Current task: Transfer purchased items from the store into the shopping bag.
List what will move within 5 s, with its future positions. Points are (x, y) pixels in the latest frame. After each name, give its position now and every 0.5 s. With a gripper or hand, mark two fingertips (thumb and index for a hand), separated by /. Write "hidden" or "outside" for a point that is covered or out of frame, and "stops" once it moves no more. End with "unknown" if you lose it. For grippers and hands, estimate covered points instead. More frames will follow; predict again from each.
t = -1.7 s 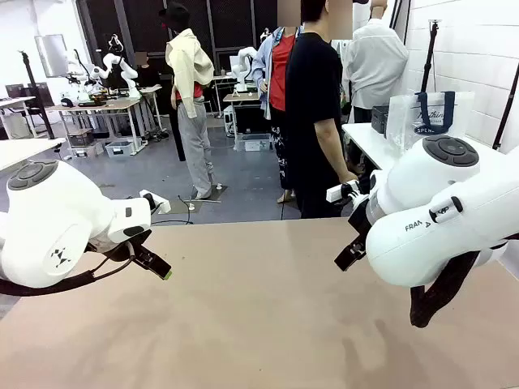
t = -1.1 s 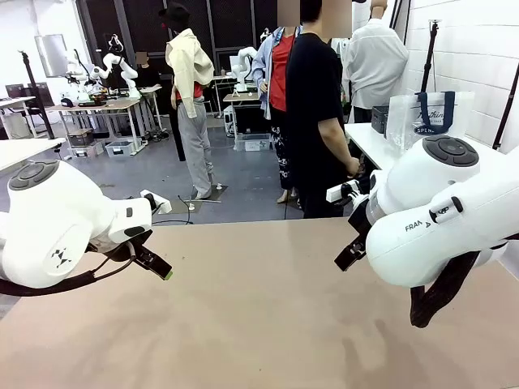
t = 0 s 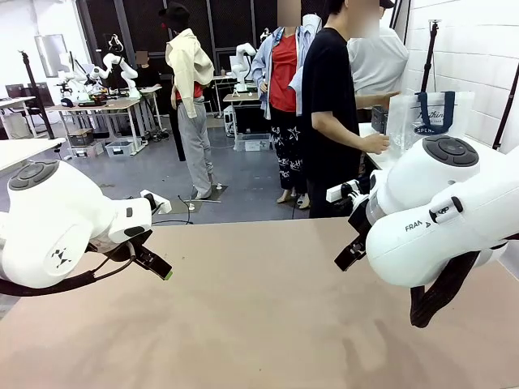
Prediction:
translucent shopping bag with navy handles: (428, 130) (430, 129) (431, 128) (421, 127) (397, 129) (341, 137) (292, 169) (257, 208) (250, 232) (250, 235) (249, 237)
hand on the left: (388, 138)/(389, 143) (391, 131)/(394, 137) (394, 126)/(397, 131) (379, 126)/(381, 131) (349, 129)/(351, 134) (298, 136)/(301, 142) outside outside outside outside (236, 193)/(235, 202)
hand on the right: (400, 92)/(402, 100) (438, 100)/(443, 108) (467, 107)/(474, 115) (460, 108)/(468, 113) (442, 111)/(451, 112) (381, 126)/(387, 125) (308, 170)/(313, 177) (256, 226)/(258, 236) (249, 255)/(253, 268) (276, 241)/(274, 260) (307, 220)/(303, 242)

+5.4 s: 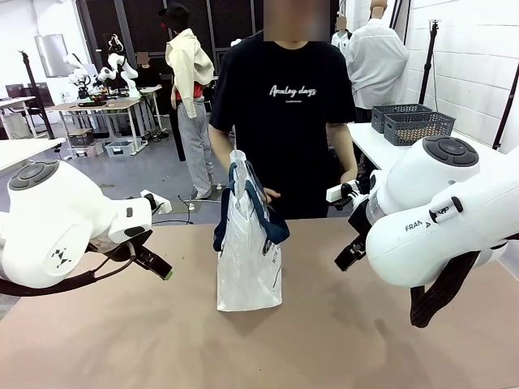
gray plastic basket: (418, 129) hidden (418, 129) (418, 129) (418, 129) (418, 129) (418, 129) (420, 129) (418, 126) (411, 116) (402, 127)
brown spiral notebook: hidden hidden hidden hidden hidden hidden hidden hidden hidden (411, 121) (400, 132)
hand on the left: (280, 195)/(270, 202) outside outside outside outside (335, 211)/(326, 216) (345, 200)/(338, 207) (362, 198)/(354, 203) (375, 156)/(369, 166) (398, 123)/(392, 135) (385, 131)/(378, 143)
hand on the right: (342, 185)/(347, 197) outside (347, 209)/(356, 216) (346, 193)/(350, 200) (345, 173)/(343, 180) (375, 124)/(373, 131) (392, 117)/(388, 126) (393, 117)/(390, 126) (392, 114)/(388, 122) (386, 105)/(386, 113) (370, 112)/(372, 118)
robot's left gripper: (168, 277)/(143, 261) (166, 260)/(143, 247) (152, 194)/(127, 192) (169, 169)/(144, 169) (179, 165)/(150, 169) (212, 164)/(179, 175) (215, 168)/(181, 178) (221, 176)/(186, 189) (224, 174)/(188, 191) (234, 179)/(199, 197) (245, 185)/(210, 203)
robot's right gripper: (366, 248)/(339, 268) (348, 236)/(320, 254) (334, 171)/(304, 186) (319, 149)/(289, 163) (313, 154)/(280, 163) (288, 151)/(254, 155) (286, 152)/(252, 156) (278, 163)/(244, 166) (274, 165)/(239, 167) (276, 172)/(242, 174) (278, 173)/(244, 175)

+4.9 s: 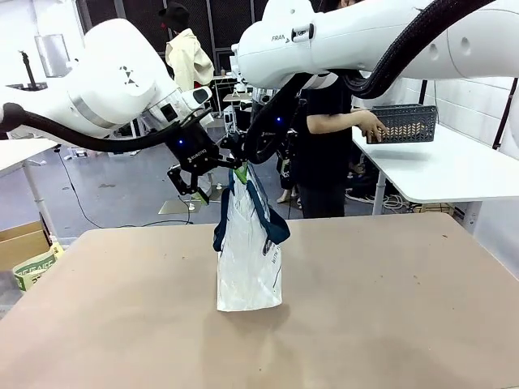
translucent shopping bag with navy handles: (249, 237) (249, 237) (249, 237) (247, 236) (245, 232) (248, 223) (245, 216) (249, 224) stops
gray plastic basket: (401, 125) (405, 135) (387, 159) (377, 181) (392, 204) (404, 226) (410, 241) (415, 252) stops
brown spiral notebook: (400, 130) (401, 139) (382, 166) (372, 187) (379, 204) (386, 223) (390, 237) (394, 249) (393, 248) (388, 239) (378, 208)
yellow-handled tool with black tip: hidden hidden hidden (393, 198) (404, 223) (414, 245) (422, 264) (429, 279) stops
hand on the left: (387, 130)/(379, 141) (379, 138)/(372, 149) (348, 141)/(347, 159) (333, 150)/(334, 171) (345, 164)/(343, 188) (351, 180)/(350, 202) (354, 193)/(352, 216) (356, 204)/(352, 227) (362, 198)/(355, 224) (370, 181)/(363, 216) (372, 165)/(372, 190)
hand on the right: (369, 111)/(373, 118) (372, 116)/(370, 122) (360, 133)/(357, 142) (358, 147)/(361, 160) (372, 162)/(379, 176) (380, 178)/(388, 191) (384, 188)/(393, 202) (384, 194)/(395, 205) (384, 197)/(398, 201) (390, 206)/(405, 210) (390, 206)/(404, 210)
robot's left gripper: (244, 184)/(209, 202) (240, 188)/(204, 205) (237, 190)/(205, 206) (230, 199)/(214, 206) (214, 204)/(213, 204) (180, 215)/(180, 215) (169, 204)/(168, 204) (187, 217)/(187, 217) (193, 217)/(192, 217) stops
robot's right gripper: (278, 173)/(244, 174) (279, 178)/(245, 180) (277, 180)/(245, 182) (268, 191)/(254, 192) (269, 189)/(269, 189) (313, 185)/(312, 185) (316, 184)/(315, 184) (304, 192)/(304, 193) stops

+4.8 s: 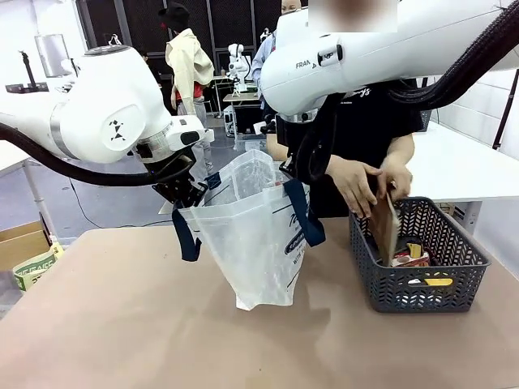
brown spiral notebook: (384, 225) (369, 182) (340, 155) (336, 155) (337, 158) (336, 160) (335, 163) (327, 156) (290, 125) (241, 92) (239, 121)
yellow and black tape measure: (414, 250) (414, 250) hidden hidden hidden hidden hidden hidden (394, 246) (396, 197) (370, 140)
small red and white packet: (410, 260) (410, 260) (410, 260) (404, 260) (401, 259) (398, 258) (395, 256) hidden hidden (388, 198) (360, 140)
hand on the left: (381, 172)/(375, 203) (359, 154)/(366, 170) (332, 146)/(340, 155) (328, 148)/(335, 157) (327, 150)/(335, 160) (326, 152)/(333, 162) (325, 154)/(332, 165) (316, 148)/(324, 157) (283, 107)/(282, 117) (240, 60)/(226, 68) (237, 97)/(222, 92)
hand on the right: (382, 195)/(394, 199) (401, 221)/(420, 227) (400, 249)/(416, 264) (393, 255)/(406, 271) (388, 255)/(400, 270) (382, 254)/(393, 269) (377, 254)/(387, 268) (376, 251)/(389, 268) (380, 238)/(397, 258) (380, 186)/(389, 209) (364, 129)/(357, 153)

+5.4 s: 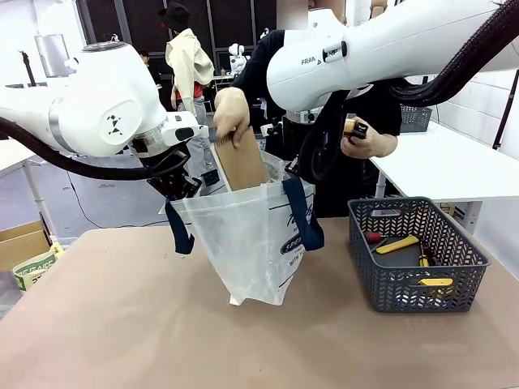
brown spiral notebook: (242, 166) (251, 261) (251, 263) stops
yellow and black tape measure: (355, 129) hidden (230, 113) hidden hidden hidden hidden hidden hidden hidden hidden
small red and white packet: (348, 127) hidden (226, 130) hidden hidden hidden hidden hidden hidden hidden hidden
yellow-handled tool with black tip: (431, 282) (431, 282) (431, 282) (431, 282) (431, 282) (431, 282) (431, 282) hidden hidden hidden (240, 158)
yellow utility knife: (397, 245) (397, 245) (397, 245) (397, 245) (397, 245) (397, 245) (391, 247) (383, 250) stops
hand on the left: (236, 145)/(220, 138) (238, 186)/(224, 197) (222, 126)/(222, 144) (261, 140)/(267, 155) (313, 172)/(325, 181) (365, 204)/(382, 207) (403, 271)/(424, 274) (399, 269)/(419, 273) (368, 239)/(385, 241) (302, 199)/(316, 198) (236, 159)/(247, 154)
hand on the right: (354, 120)/(343, 142) outside (235, 113)/(230, 130) (279, 149)/(283, 165) (333, 193)/(350, 209) (388, 237)/(416, 252) (420, 257)/(442, 267) (423, 257)/(440, 267) (408, 227)/(420, 238) (373, 167)/(377, 178) (338, 107)/(335, 118)

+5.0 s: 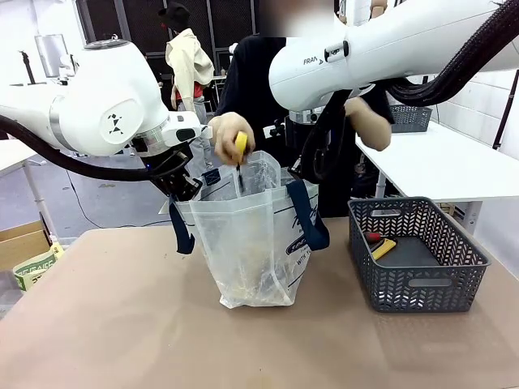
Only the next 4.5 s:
yellow and black screwdriver: hidden (256, 123) (247, 146) (239, 168) hidden hidden hidden hidden hidden hidden
hand on the left: (236, 159)/(247, 154) (226, 126)/(237, 147) (238, 124)/(245, 139) (248, 130)/(253, 142) (263, 137)/(267, 150) (292, 150)/(294, 165) (365, 234)/(375, 243) (386, 263)/(401, 270) (392, 273)/(409, 280) (392, 275)/(414, 282)
hand on the right: (338, 107)/(335, 118) (252, 116)/(250, 133) (246, 153)/(240, 167) (243, 180)/(242, 195) (262, 158)/(268, 170) (331, 142)/(340, 156) (365, 214)/(374, 225) (378, 231)/(390, 242) (388, 235)/(405, 246) (389, 233)/(402, 244)

